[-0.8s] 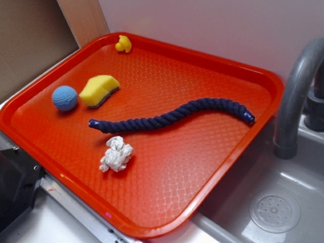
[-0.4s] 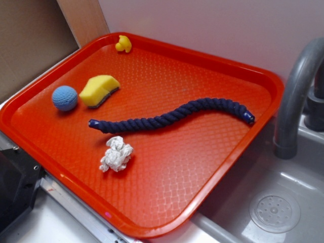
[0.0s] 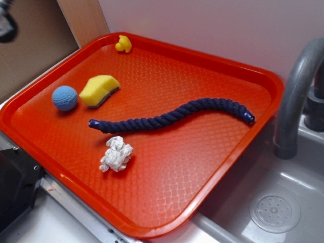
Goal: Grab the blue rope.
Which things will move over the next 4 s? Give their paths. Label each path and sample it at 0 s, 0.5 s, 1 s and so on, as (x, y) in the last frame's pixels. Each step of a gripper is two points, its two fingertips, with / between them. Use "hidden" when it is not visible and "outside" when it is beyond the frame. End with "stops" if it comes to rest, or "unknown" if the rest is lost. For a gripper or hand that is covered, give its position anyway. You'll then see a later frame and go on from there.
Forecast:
dark blue rope: (172, 116) (172, 116) (172, 116) (172, 116) (172, 115) (171, 114) (161, 100) (136, 68) (111, 35)
robot's right gripper: (23, 22)/(39, 37) (116, 47)/(130, 76) (161, 88)/(169, 118) (174, 108)/(179, 138) (178, 112)/(181, 138) (178, 114)/(181, 133) (178, 116)/(180, 131) (172, 103)/(175, 118) (125, 25)/(135, 35)

